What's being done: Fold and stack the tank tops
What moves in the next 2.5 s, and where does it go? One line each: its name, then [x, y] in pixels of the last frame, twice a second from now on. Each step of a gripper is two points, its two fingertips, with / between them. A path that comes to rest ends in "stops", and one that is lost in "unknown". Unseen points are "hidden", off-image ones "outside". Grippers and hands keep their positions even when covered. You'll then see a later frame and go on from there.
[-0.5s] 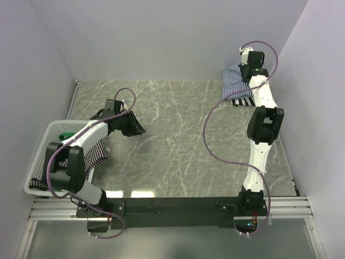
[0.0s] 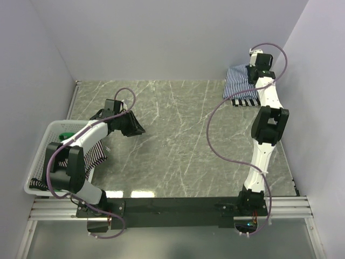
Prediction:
blue and white striped tank top: [242, 83] [244, 85] [245, 88] stops
robot's left gripper: [142, 133]/[145, 131] [142, 133]/[145, 132] [142, 134]/[145, 132] [142, 134]/[145, 132] [140, 130]/[143, 128] [132, 123]/[136, 121]
robot's right gripper: [253, 80]/[253, 80] [254, 85]/[254, 85] [253, 86]/[262, 86] [253, 85]/[266, 86] [232, 84]/[248, 88] [194, 113]/[211, 115]

